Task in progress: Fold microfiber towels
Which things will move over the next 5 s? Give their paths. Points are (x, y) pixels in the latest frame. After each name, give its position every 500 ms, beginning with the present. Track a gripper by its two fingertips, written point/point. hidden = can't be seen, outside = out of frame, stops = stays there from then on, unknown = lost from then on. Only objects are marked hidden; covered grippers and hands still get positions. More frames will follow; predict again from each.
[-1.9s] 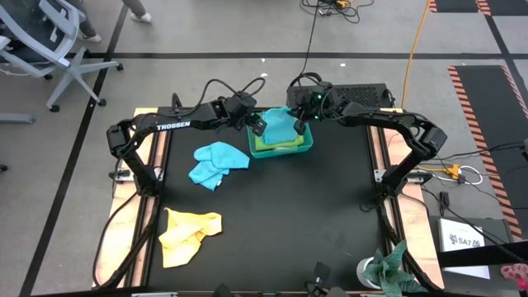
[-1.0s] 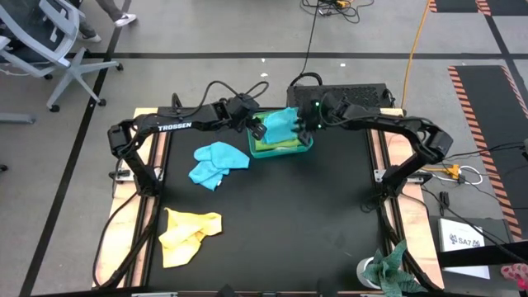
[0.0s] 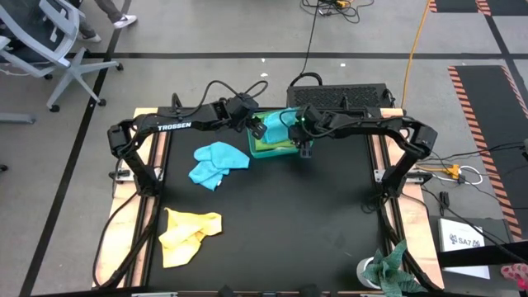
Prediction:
robot's left gripper: (254, 114)/(260, 120) (254, 114)/(260, 120) (253, 114)/(260, 120) (253, 114)/(260, 120) (253, 114)/(260, 120) (253, 114)/(260, 120) (253, 114)/(260, 119) (261, 113)/(268, 119) (280, 124)/(280, 124) (271, 135)/(271, 135) (275, 128)/(275, 128)
robot's right gripper: (290, 142)/(290, 135) (292, 140)/(292, 132) (293, 138)/(294, 132) (294, 134)/(294, 134) (298, 137)/(298, 137) (298, 142)/(298, 141) (300, 142)/(300, 135) (303, 128)/(305, 120) stops

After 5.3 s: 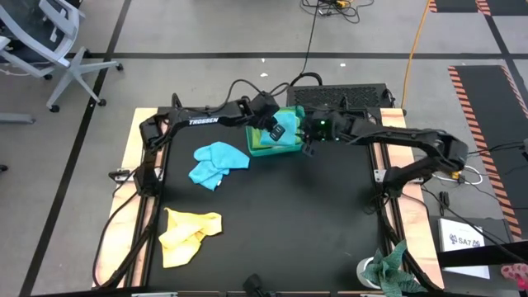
robot's left gripper: (277, 122)/(277, 122) (271, 134)/(271, 134) (268, 138)/(268, 138) (270, 144)/(270, 144) (271, 152)/(271, 152) (272, 135)/(272, 135) (226, 146)/(226, 146) (207, 161)/(212, 164) (214, 158)/(221, 160) (215, 158)/(221, 162) (218, 159)/(220, 166)
robot's right gripper: (296, 134)/(298, 129) (288, 128)/(288, 128) (293, 126)/(293, 126) (293, 119)/(293, 119) (293, 114)/(293, 114) (292, 115)/(292, 115) (289, 119)/(289, 119) stops

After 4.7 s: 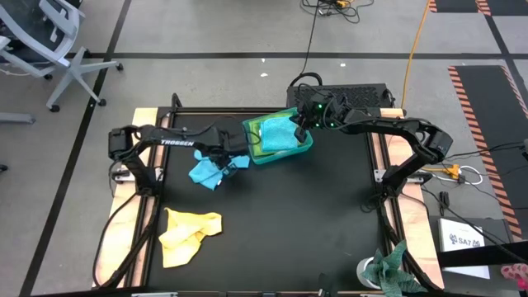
robot's left gripper: (217, 156)/(221, 161) (209, 165)/(210, 171) (213, 162)/(213, 169) (215, 169)/(215, 175) (217, 159)/(217, 165) (216, 154)/(217, 161) (216, 157)/(216, 163) (216, 158)/(216, 165) (217, 155)/(218, 162) (218, 160)/(220, 167) (219, 160)/(220, 167)

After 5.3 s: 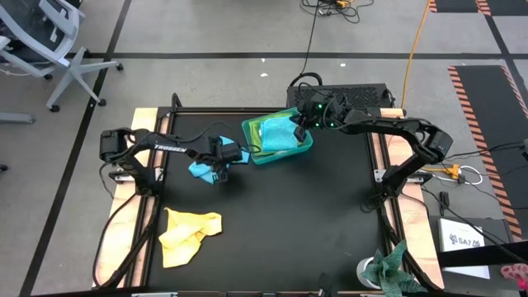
blue microfiber towel: (217, 159) (217, 159) (216, 159) (216, 158) (221, 162) (238, 153) (241, 154) (240, 158) (253, 139) (266, 121) (264, 115)
robot's left gripper: (219, 157)/(221, 164) (217, 160)/(219, 166) (215, 160)/(216, 166) (218, 162)/(219, 163) (225, 159)/(225, 159) (236, 135)/(236, 135) (236, 145)/(236, 145) (242, 131)/(242, 131) (251, 81)/(251, 81) (255, 64)/(255, 64) (255, 62)/(255, 62)
robot's right gripper: (289, 119)/(289, 119) (289, 119)/(289, 119) (289, 119)/(289, 119) (289, 119)/(289, 119) (289, 119)/(289, 119) (289, 119)/(289, 119) (284, 131)/(284, 131) (280, 140)/(280, 140) (293, 126)/(293, 126) (295, 130)/(295, 130) (289, 130)/(291, 124)

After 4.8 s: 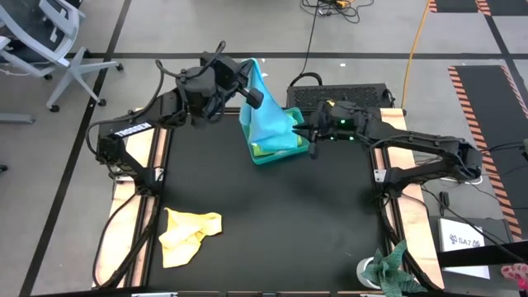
blue microfiber towel: (266, 117) (261, 112) (267, 124) (267, 123) (277, 121) (293, 127) (292, 148) (289, 168) (289, 166) (291, 176) (293, 191)
robot's left gripper: (254, 59)/(254, 59) (257, 68)/(257, 68) (256, 73)/(256, 73) (256, 73)/(256, 73) (250, 80)/(250, 80) (267, 104)/(267, 104) (258, 135)/(258, 135) (242, 159)/(242, 159) (243, 161)/(243, 161) (249, 155)/(249, 155) (252, 202)/(252, 202)
robot's right gripper: (293, 130)/(293, 127) (286, 119)/(289, 110) (284, 130)/(283, 123) (281, 139)/(279, 132) (297, 131)/(297, 131) (334, 115)/(334, 115) (330, 138)/(330, 138) (335, 162)/(335, 162) (351, 141)/(351, 141) (353, 146)/(353, 146) (355, 199)/(355, 199)

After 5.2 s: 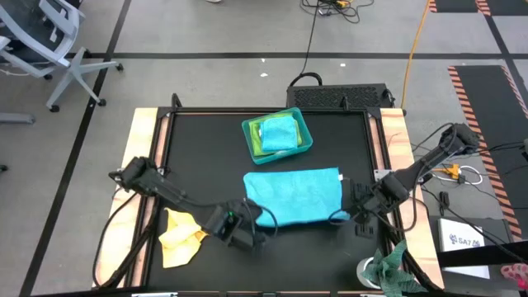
robot's left gripper: (256, 224)/(256, 224) (256, 250)/(256, 250) (258, 228)/(258, 228) (252, 212)/(252, 212) (251, 198)/(251, 198) (251, 189)/(251, 189) (246, 192)/(246, 192) (245, 185)/(247, 187) (244, 180)/(248, 182) (253, 198)/(256, 200) (244, 206)/(248, 208)
robot's right gripper: (351, 219)/(351, 219) (351, 231)/(351, 231) (343, 219)/(343, 219) (344, 201)/(344, 201) (336, 187)/(336, 187) (335, 178)/(335, 178) (330, 172)/(330, 172) (331, 171)/(332, 169) (334, 162)/(337, 157) (340, 193)/(340, 192) (331, 199)/(331, 199)

